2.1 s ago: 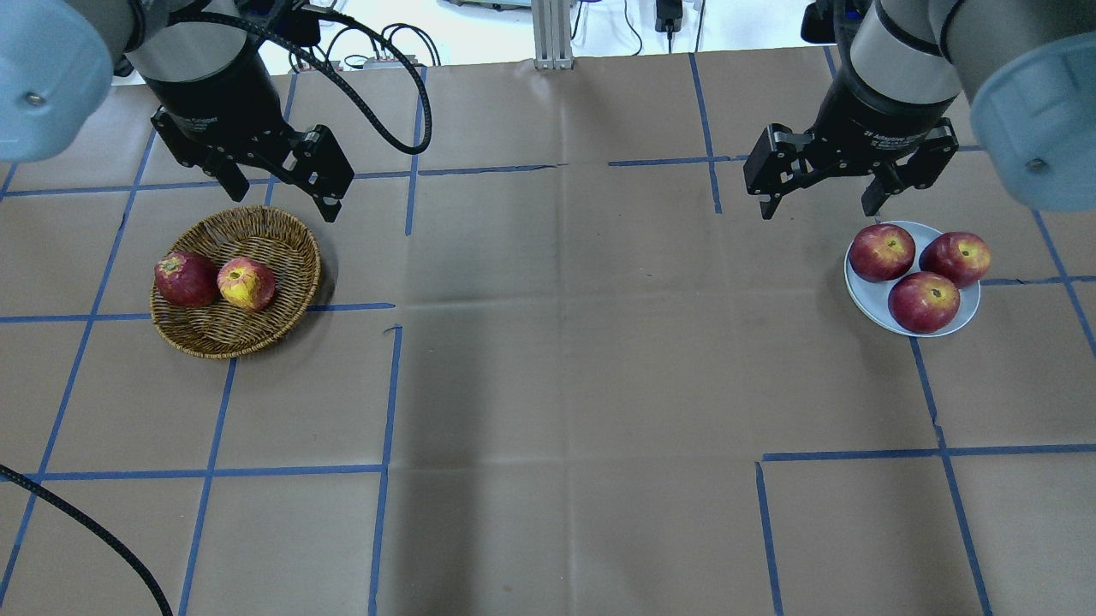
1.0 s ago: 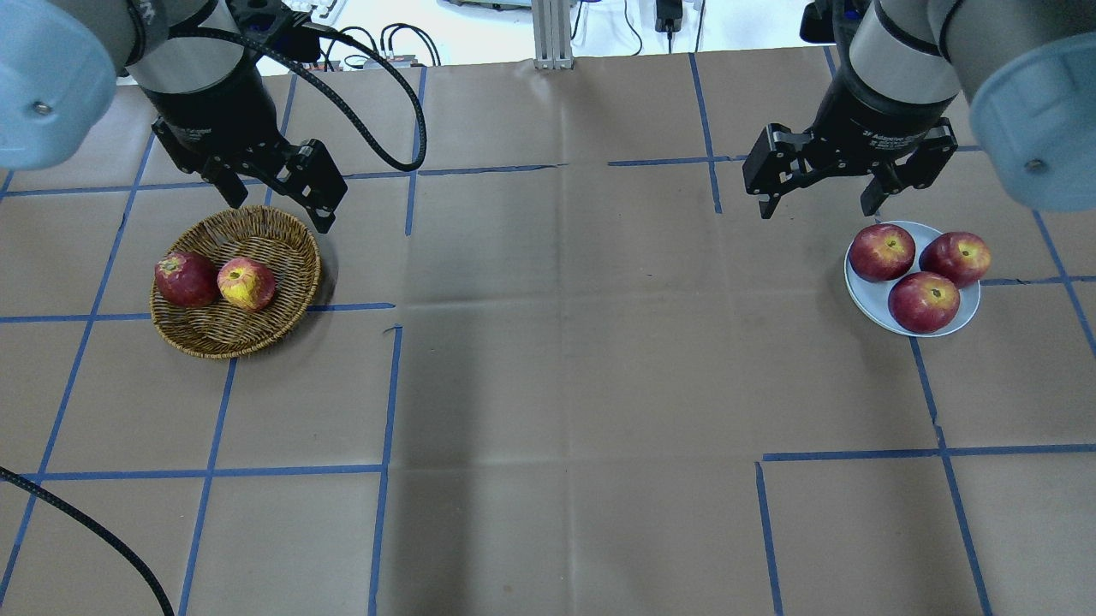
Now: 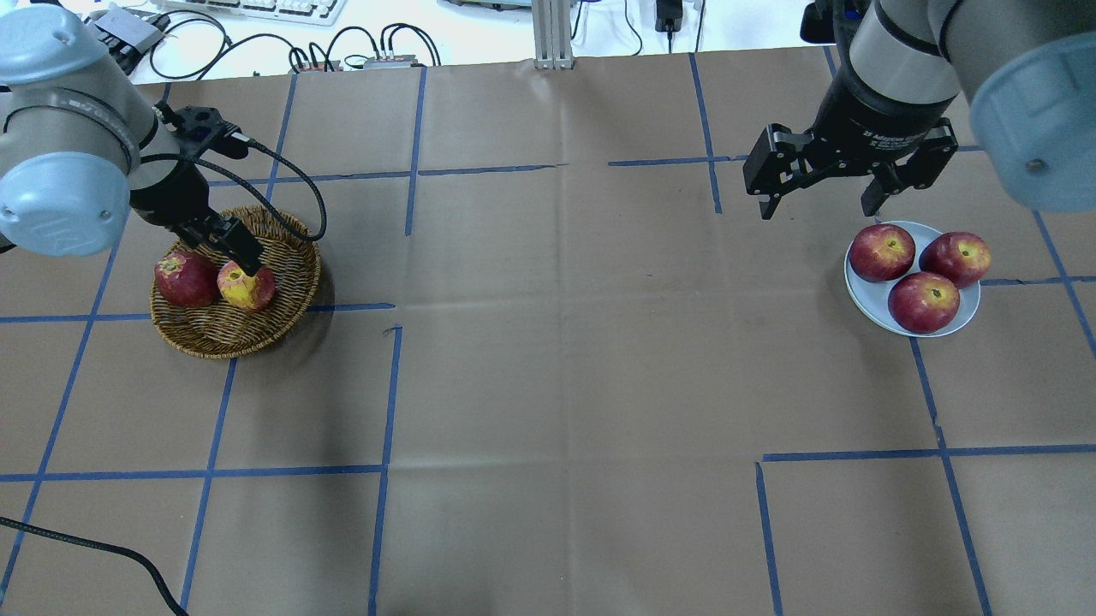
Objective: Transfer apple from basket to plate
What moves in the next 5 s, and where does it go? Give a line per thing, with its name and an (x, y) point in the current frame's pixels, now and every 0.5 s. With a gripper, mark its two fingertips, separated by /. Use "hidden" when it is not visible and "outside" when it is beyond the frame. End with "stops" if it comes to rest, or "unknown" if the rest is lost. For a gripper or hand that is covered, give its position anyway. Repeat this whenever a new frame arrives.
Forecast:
red and yellow apple: (247, 282) (247, 282) (247, 282) (247, 282) (248, 282) (294, 249) (424, 236) (535, 262) (555, 277) stops
robot's left gripper: (200, 243)/(253, 268) (202, 248)/(249, 271) (213, 259)/(259, 281) (229, 273)/(270, 293) (240, 281)/(265, 293) (271, 241)/(301, 251) (406, 231)/(441, 237) (518, 259)/(552, 264) (538, 275)/(570, 280) (538, 281)/(572, 287) (528, 272)/(582, 281)

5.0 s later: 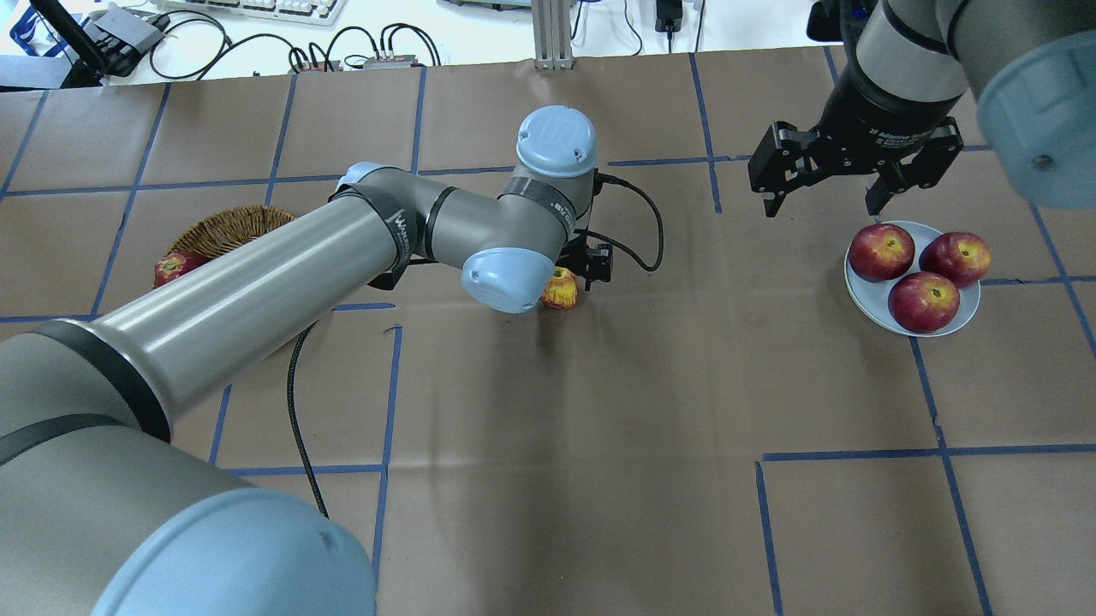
red and yellow apple: (557, 282) (557, 282) (557, 282) (557, 282) (557, 282) (557, 282) (557, 282) (557, 282) (557, 282) (585, 257) (708, 211)
robot's left gripper: (529, 275)/(581, 283) (508, 239)/(573, 248) (403, 221)/(483, 229) (290, 215)/(379, 225) (257, 216)/(347, 226) (258, 220)/(347, 229) (261, 223)/(349, 233) (259, 219)/(347, 230) stops
robot's right gripper: (772, 208)/(866, 207) (772, 208)/(866, 207) (769, 204)/(862, 203) (746, 197)/(836, 198) (644, 206)/(727, 209) (560, 230)/(633, 236) (528, 260)/(591, 262) (528, 280)/(587, 281) (538, 283)/(589, 284) (557, 255)/(591, 257) (686, 208)/(725, 209)

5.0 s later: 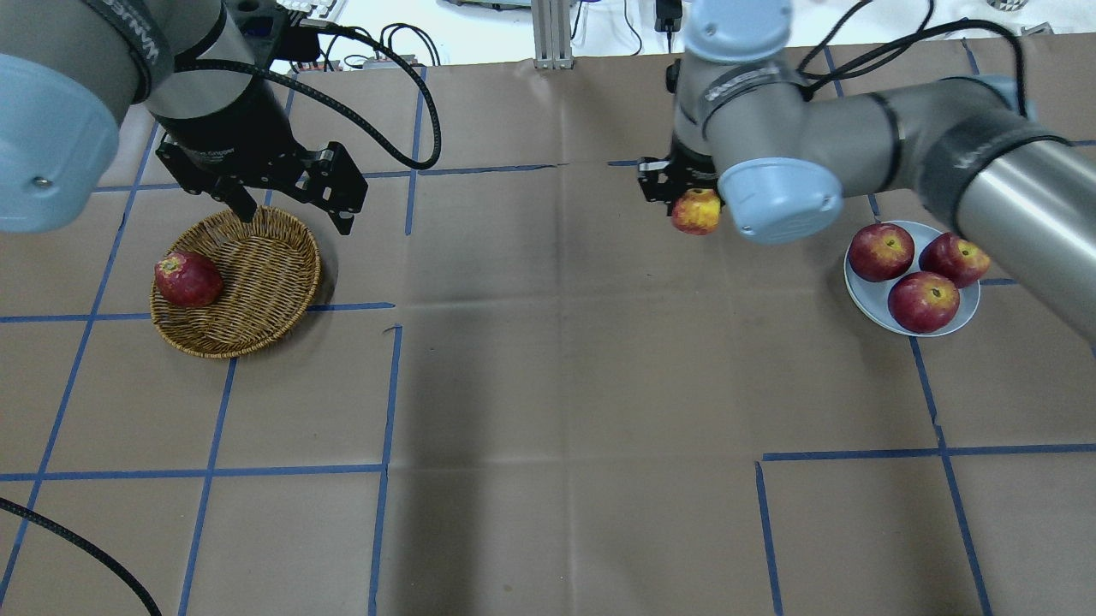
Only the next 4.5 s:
red and yellow apple: (695, 210) (864, 218) (954, 230) (953, 240) (952, 251) (943, 250) stops
robot's right gripper: (673, 209)/(711, 210) (846, 218)/(887, 216) (921, 228)/(960, 227) (921, 246)/(957, 245) (923, 254)/(960, 253) (924, 236)/(989, 232) (920, 191)/(994, 186) (857, 203)/(944, 206) (787, 217)/(878, 219) (776, 220)/(868, 221)

